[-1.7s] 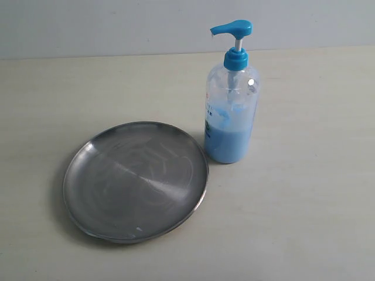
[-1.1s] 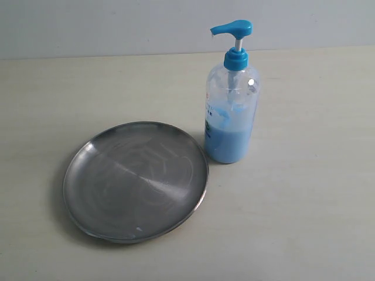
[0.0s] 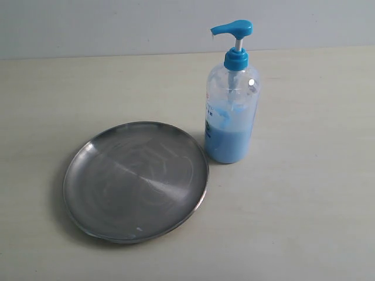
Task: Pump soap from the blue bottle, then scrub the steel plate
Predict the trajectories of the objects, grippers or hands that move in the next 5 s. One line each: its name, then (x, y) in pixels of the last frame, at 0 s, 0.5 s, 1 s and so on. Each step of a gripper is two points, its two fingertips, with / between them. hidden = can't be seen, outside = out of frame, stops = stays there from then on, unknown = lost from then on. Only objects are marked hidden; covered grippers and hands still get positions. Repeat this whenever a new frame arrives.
robot's right gripper: outside outside outside outside outside outside (345, 102)/(346, 102) (297, 140)/(298, 139) (300, 132)/(300, 131) (296, 113)/(296, 113) (274, 130)/(274, 129)

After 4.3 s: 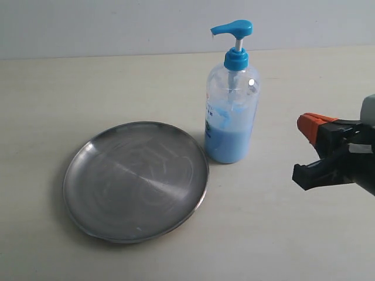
robot's right gripper: (304, 120)/(304, 119) (275, 127)/(275, 127) (267, 135)/(281, 127) (263, 138)/(286, 125) (255, 141)/(297, 118) (245, 146)/(290, 119) (242, 159)/(285, 130) (240, 168)/(281, 138) (237, 171)/(277, 140) (225, 138)/(267, 112) (222, 98)/(270, 80)

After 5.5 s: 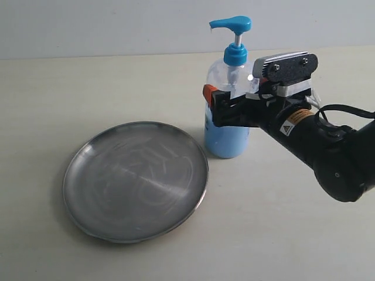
blue soap pump bottle: (231, 98) (231, 98) (228, 94) (227, 94) (225, 95) (220, 104) (211, 112) stops
robot's right gripper: (211, 90)/(261, 78) (203, 92)/(255, 81) (202, 87)/(252, 82) (201, 89)/(244, 82) (201, 96)/(245, 84) (192, 104)/(235, 81) (184, 121)/(222, 91) stops

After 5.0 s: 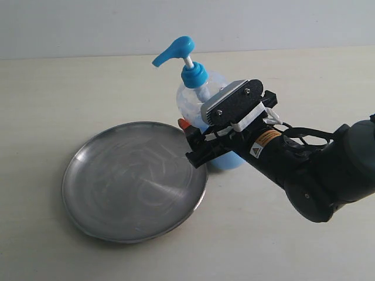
robot's left gripper: outside outside outside outside outside (55, 63)/(55, 63) (113, 47)/(113, 47) (150, 24)/(151, 24) (166, 32)/(166, 32) (182, 25)/(182, 25) (184, 32)/(185, 32)

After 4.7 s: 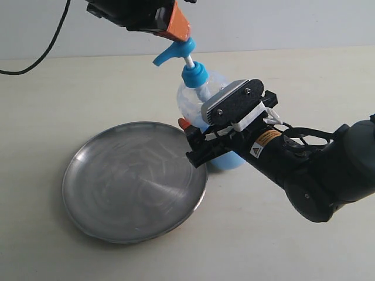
blue soap pump bottle: (210, 113) (210, 113) (213, 111) (213, 111) (214, 111) (215, 111) (216, 111) (216, 112) (213, 112) (220, 109) (238, 106)
robot's left gripper: (184, 30)/(184, 30) (184, 34)/(185, 34) (190, 39)/(191, 39) (192, 39)/(193, 39) (190, 46)/(191, 46) (195, 51)/(196, 51) (200, 57)/(201, 57) (199, 46)/(200, 46) outside (130, 2)/(130, 3) (128, 32)/(129, 32)
robot's right gripper: (186, 122)/(224, 92) (186, 122)/(224, 92) (187, 121)/(226, 92) (188, 121)/(227, 92) (187, 121)/(225, 92) (188, 120)/(227, 92) (189, 119)/(229, 92) (190, 118)/(229, 92) (186, 121)/(225, 92) (193, 114)/(235, 92) (211, 109)/(257, 97)

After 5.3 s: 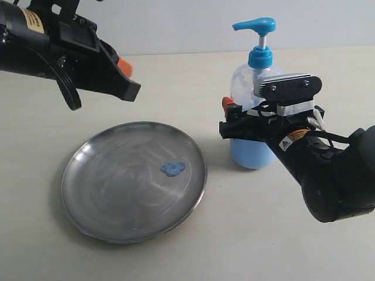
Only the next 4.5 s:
blue soap pump bottle: (257, 105) (261, 104) (265, 103) (270, 101) (269, 103) (258, 107) stops
robot's left gripper: (126, 66)/(127, 66) (129, 91)/(129, 92) (132, 83)/(132, 84) (134, 81)/(135, 81) (134, 87)/(135, 87) (132, 106)/(132, 106) (131, 111)/(131, 111) (141, 141)/(141, 142) (163, 157)/(163, 157) (172, 164)/(173, 164)
robot's right gripper: (225, 103)/(271, 94) (234, 99)/(280, 92) (231, 102)/(279, 89) (241, 81)/(297, 72) (246, 76)/(306, 64) (238, 159)/(286, 132) (291, 180)/(323, 156) (345, 121)/(346, 120) outside outside

